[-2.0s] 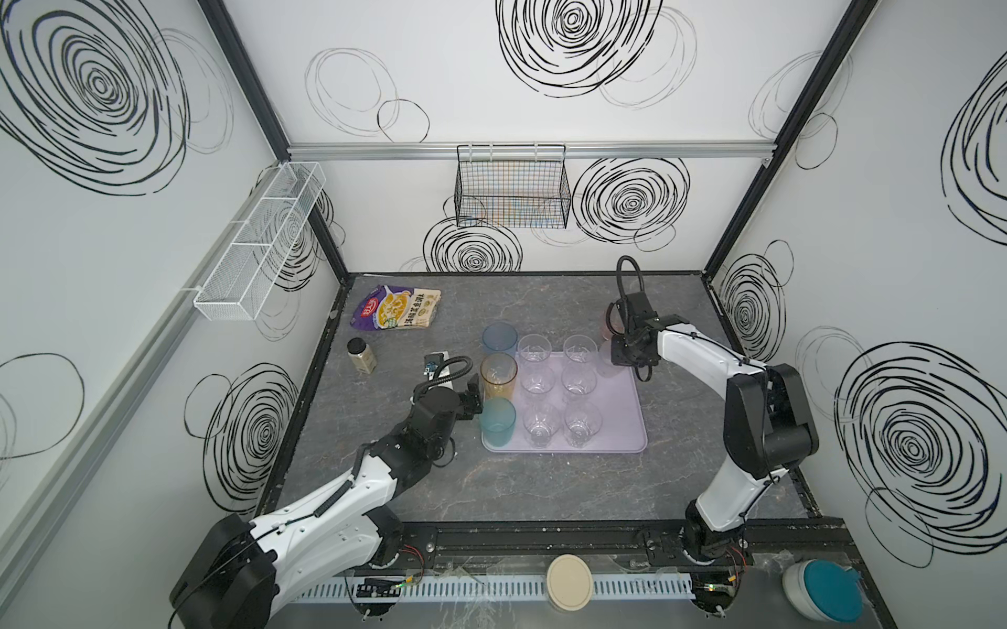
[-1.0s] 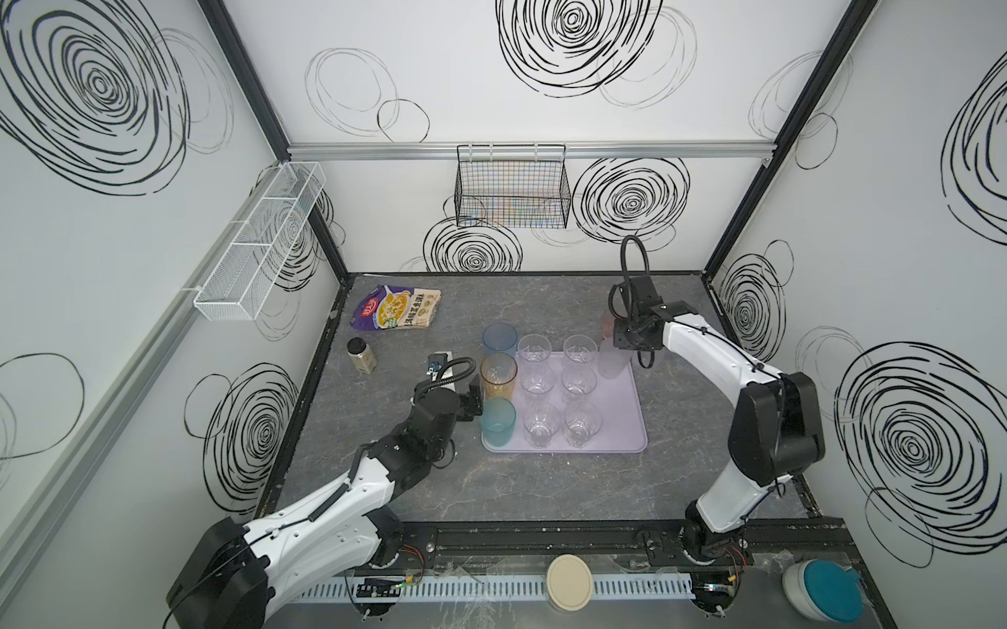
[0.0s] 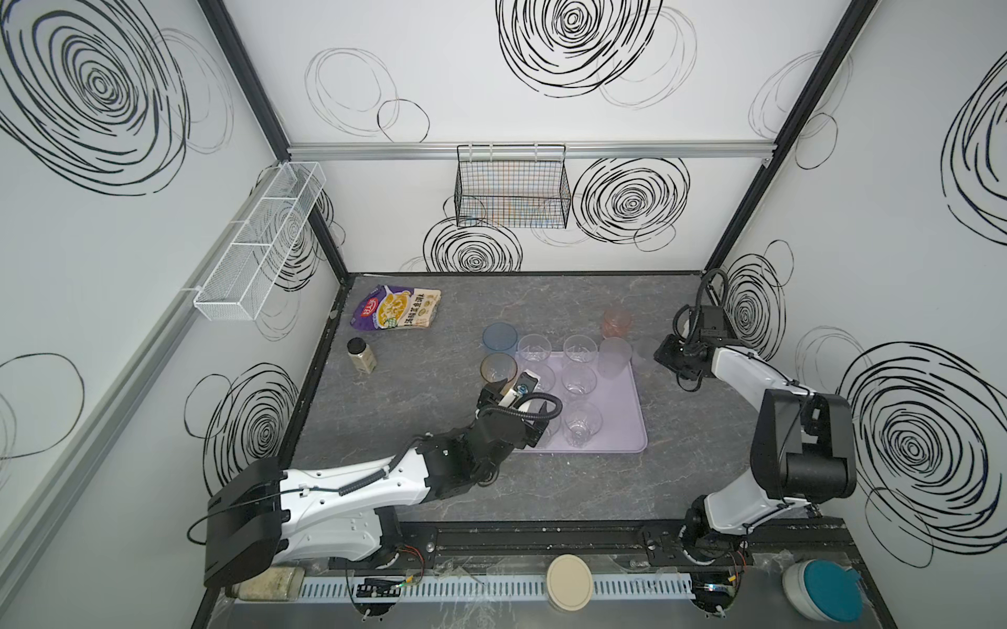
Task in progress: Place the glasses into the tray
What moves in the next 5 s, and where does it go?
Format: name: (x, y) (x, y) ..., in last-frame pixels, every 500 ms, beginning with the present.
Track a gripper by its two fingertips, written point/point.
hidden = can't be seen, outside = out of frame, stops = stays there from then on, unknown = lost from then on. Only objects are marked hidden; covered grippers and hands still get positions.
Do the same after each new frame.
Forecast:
frosted glass: (647, 355) (648, 353) (650, 348) (628, 370) (610, 381) (617, 380) stops
left gripper: (513, 392)/(544, 412) (504, 387)/(536, 405) (458, 362)/(493, 367) (428, 359)/(464, 359) (428, 359)/(464, 359) (428, 359)/(464, 359) (428, 359)/(464, 359) (445, 360)/(481, 363) (474, 363)/(508, 370) (524, 375)/(554, 389) (554, 390)/(581, 410)
right gripper: (655, 357)/(664, 348) (657, 355)/(662, 351) (656, 353)/(661, 349) (633, 373)/(638, 369) (616, 381)/(621, 376) (623, 379)/(628, 374) (620, 381)/(625, 374) (625, 366)/(632, 356) (635, 340)/(645, 326) (632, 325)/(642, 310) (625, 326)/(631, 318)

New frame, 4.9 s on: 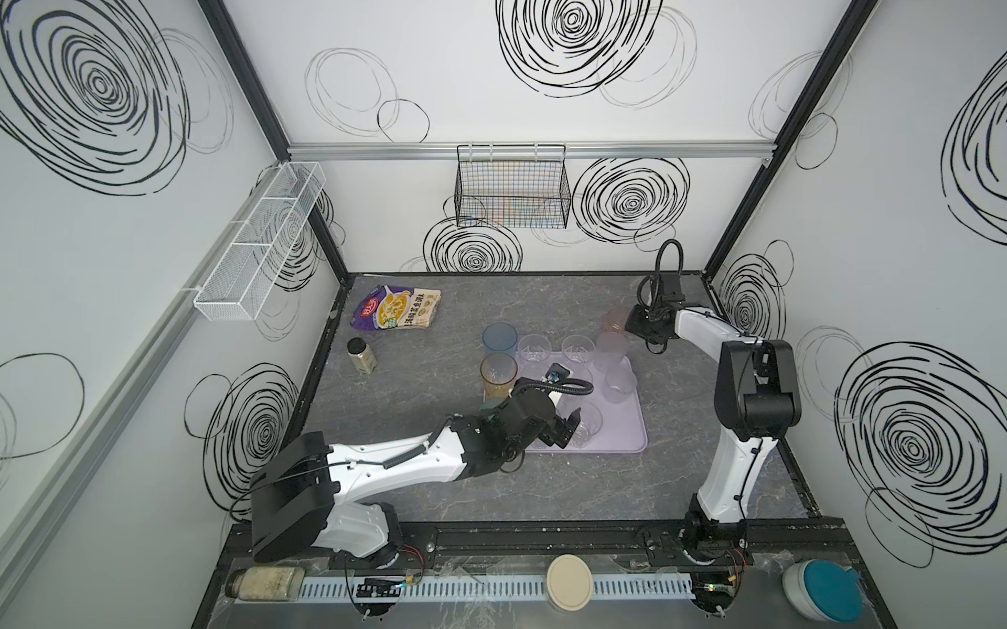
pink glass: (617, 324) (617, 321) (631, 303) (658, 332) (672, 370) (644, 397) (629, 411) stops
left gripper: (554, 390)/(581, 410) (554, 390)/(581, 410) (543, 387)/(571, 407) (508, 372)/(539, 386) (480, 366)/(514, 374) (470, 374)/(506, 380) (468, 378)/(504, 384) (467, 379)/(504, 385) (462, 375)/(498, 380) (405, 360)/(441, 357) (387, 360)/(423, 359)
right gripper: (625, 327)/(631, 318) (625, 324)/(629, 319) (637, 308)/(642, 303) (664, 340)/(669, 335) (678, 379)/(683, 374) (648, 403)/(653, 398) (632, 416)/(636, 411) (624, 420)/(629, 415) (629, 399)/(638, 391) (664, 379)/(681, 360) (681, 373)/(703, 349)

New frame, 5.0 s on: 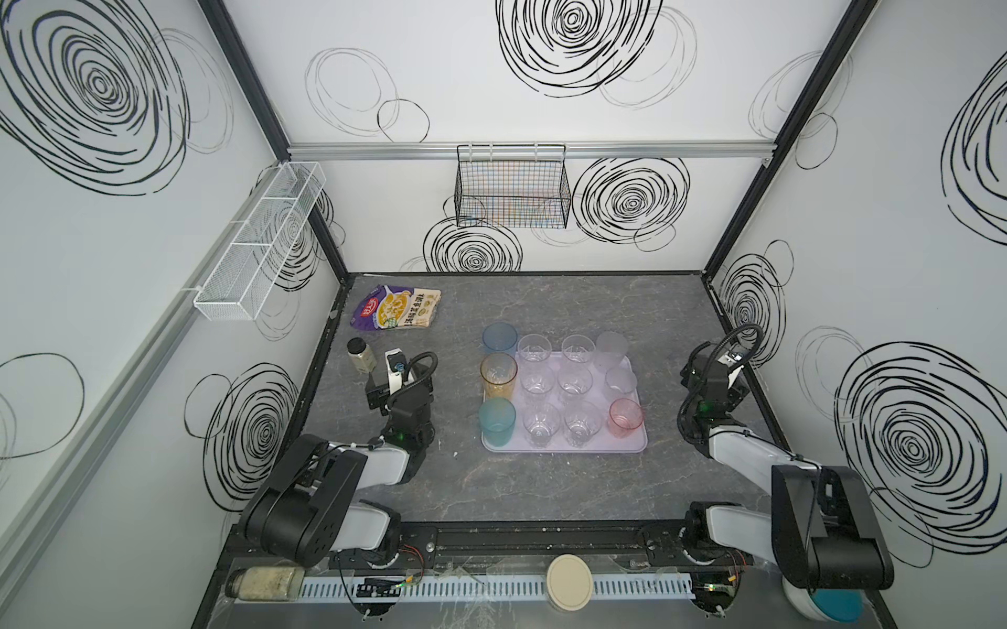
right gripper: (681, 373)/(703, 349) (673, 379)/(697, 355) (666, 377)/(684, 354) (661, 382)/(677, 357) stops

